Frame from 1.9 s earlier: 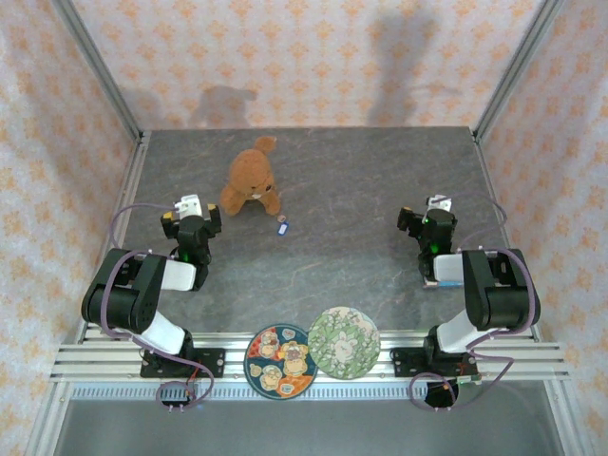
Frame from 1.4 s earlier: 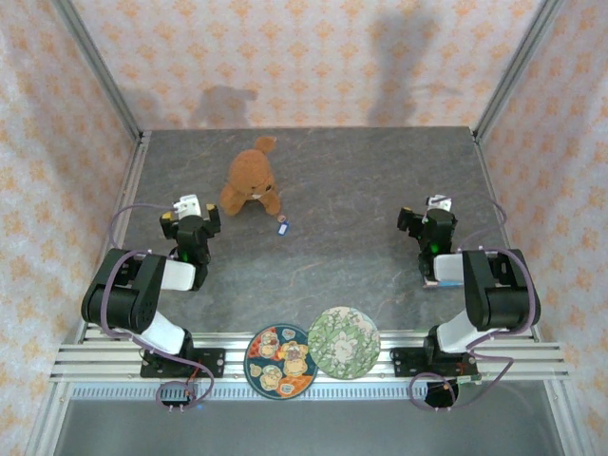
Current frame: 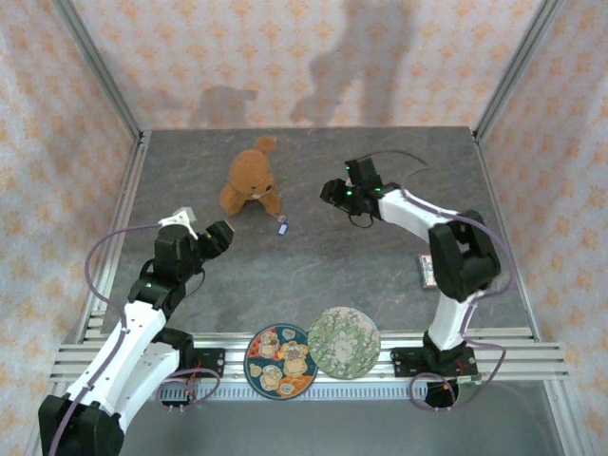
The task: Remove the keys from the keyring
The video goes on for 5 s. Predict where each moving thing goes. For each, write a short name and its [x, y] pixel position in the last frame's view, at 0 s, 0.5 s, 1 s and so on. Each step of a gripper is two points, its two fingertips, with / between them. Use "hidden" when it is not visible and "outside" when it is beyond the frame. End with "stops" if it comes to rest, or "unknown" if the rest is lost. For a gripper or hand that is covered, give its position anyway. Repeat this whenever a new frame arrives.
robot's left gripper: [210, 235]/[227, 225] [221, 250]/[238, 241] [221, 254]/[237, 244] stops
robot's right gripper: [325, 195]/[338, 201] [294, 209]/[302, 212] [286, 212]/[294, 215] [285, 213]/[292, 216] [284, 215]/[289, 217] [282, 223]/[282, 223] [287, 210]/[297, 211] [279, 232]/[291, 233] [271, 232]/[281, 234] [271, 233]/[271, 233] [284, 232]/[284, 232]

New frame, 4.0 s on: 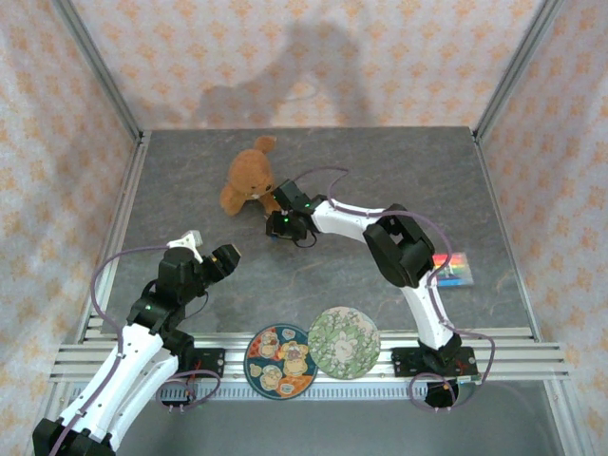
keyring with blue tag: [275, 234] hidden hidden [306, 238] [306, 251] [307, 256] [309, 258] [310, 258] [305, 231] [303, 206] [304, 184]
small metal key: [270, 220] hidden hidden [297, 237] [299, 247] [300, 254] [302, 263] [304, 266] [298, 239] [296, 215] [296, 193]
robot's left gripper: [220, 260]/[236, 250] [219, 259]/[235, 250] [222, 257]/[237, 249] [246, 230]/[256, 229] [277, 225]/[285, 230] [293, 242]/[297, 248] [301, 249]/[303, 252] [304, 248]/[304, 248] [299, 230]/[299, 231] [293, 203]/[293, 203] [296, 184]/[296, 184]
robot's right gripper: [270, 232]/[281, 234] [271, 233]/[271, 233] [284, 232]/[284, 232] [304, 234]/[304, 234] [307, 248]/[307, 248] [306, 252]/[306, 252] [307, 254]/[307, 254] [310, 252]/[310, 252] [315, 237]/[326, 228] [340, 220]/[364, 211] [323, 215]/[341, 201]

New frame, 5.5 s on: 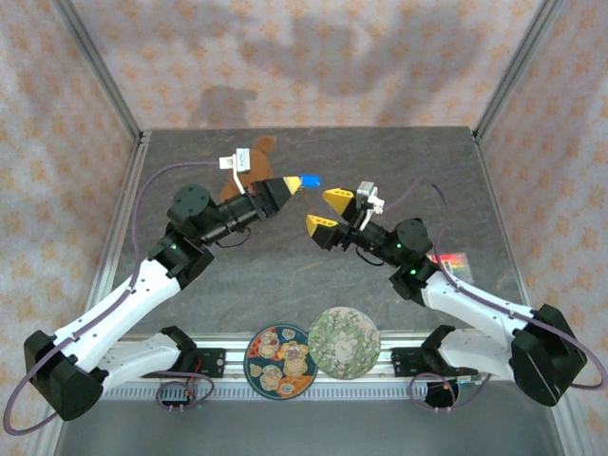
keyring with blue tag: [308, 181] [311, 180] [311, 178] [310, 176] [309, 175] [308, 173] [307, 173] [305, 174] [296, 180] [306, 225] [310, 246]
small metal key: [300, 191] [302, 189] [303, 188] [303, 187] [302, 186] [301, 186] [300, 185] [299, 185] [294, 190] [306, 219] hidden
robot's left gripper: [298, 180]/[299, 180] [301, 179]/[301, 178] [300, 177]/[300, 177] [300, 175]/[300, 175] [299, 174]/[299, 174] [297, 172]/[297, 172] [297, 174]/[297, 173] [295, 174]/[295, 174] [287, 177]/[287, 177] [259, 198]/[263, 196] [271, 223]/[278, 224]
robot's right gripper: [309, 216]/[324, 195] [300, 209]/[312, 187] [300, 196]/[305, 186] [299, 192]/[304, 183] [296, 190]/[298, 185] [294, 191]/[297, 187] [294, 193]/[297, 185] [297, 189]/[297, 189] [295, 189]/[296, 189] [307, 215]/[307, 215] [313, 243]/[313, 243]

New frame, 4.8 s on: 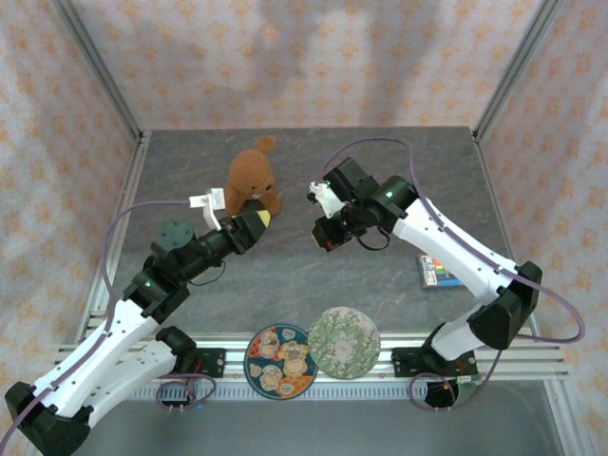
keyring with blue tag: [313, 237] [306, 259] [305, 252] [305, 246] [303, 238] [300, 234] [298, 236] [298, 237] [302, 235] [309, 232] [308, 230]
small metal key: hidden [306, 241] [305, 241] [305, 240] [304, 234] [303, 228] [302, 224] [302, 225] [304, 224] [310, 221] [310, 219]
robot's left gripper: [261, 214]/[268, 213] [285, 232]/[291, 236] [299, 241]/[301, 246] [302, 243]/[302, 244] [302, 237]/[302, 237] [299, 229]/[299, 229] [298, 227]/[299, 227] [298, 227]/[299, 227] [293, 222]/[296, 226] [270, 221]/[276, 225] [281, 225]/[289, 232]
robot's right gripper: [318, 239]/[318, 239] [310, 249]/[310, 249] [305, 251]/[305, 251] [306, 252]/[307, 251] [309, 251]/[316, 239] [309, 232]/[318, 222] [303, 229]/[308, 223] [303, 232]/[304, 230] [305, 230]/[306, 230] [315, 223]/[315, 223] [313, 222]/[313, 222]

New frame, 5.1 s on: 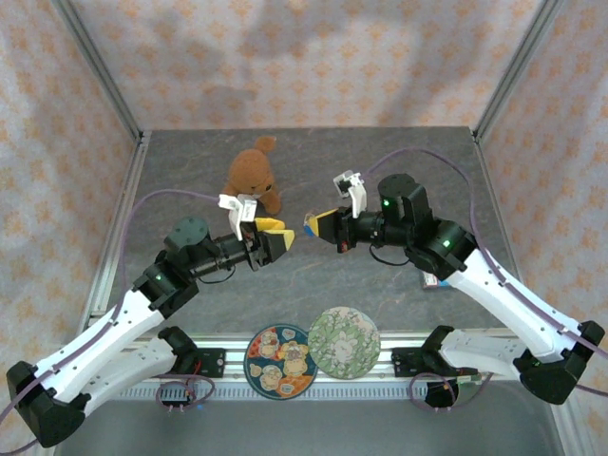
small metal key: [310, 219] [308, 219] [309, 219] [309, 215] [309, 212] [312, 208] [315, 207] [310, 210] [306, 213] stops
robot's left gripper: [284, 224]/[293, 233] [300, 225]/[306, 232] [303, 224]/[306, 227] [303, 218]/[308, 223] [307, 220]/[307, 220] [296, 216]/[302, 222] [280, 218]/[291, 228] [286, 213]/[301, 230] [295, 205]/[310, 226] [304, 204]/[314, 219] [304, 204]/[315, 220]
robot's right gripper: [312, 223]/[312, 223] [310, 224]/[310, 224] [311, 223]/[311, 223] [311, 220]/[311, 220] [314, 216]/[314, 216] [314, 212]/[314, 212] [318, 210]/[318, 210] [311, 216]/[311, 216] [307, 218]/[307, 218] stops

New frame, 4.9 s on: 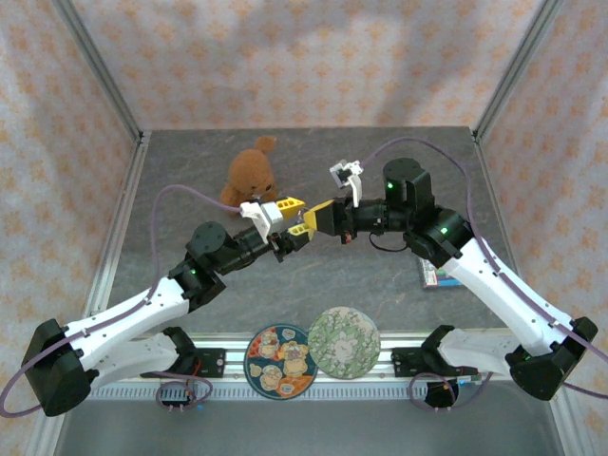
small metal key: [305, 212] [305, 211] [306, 209] [306, 207] [306, 206] [306, 206] [307, 205] [308, 205] [310, 205] [315, 207] [319, 209]
robot's right gripper: [306, 217]/[306, 217] [306, 216]/[306, 216] [308, 214]/[308, 214] [308, 212]/[308, 212] [308, 211]/[308, 211] [307, 210]/[307, 210] [308, 210]/[308, 210] [309, 210]/[309, 210] [309, 210]/[309, 210] [313, 209]/[313, 209] [321, 214]/[321, 214]

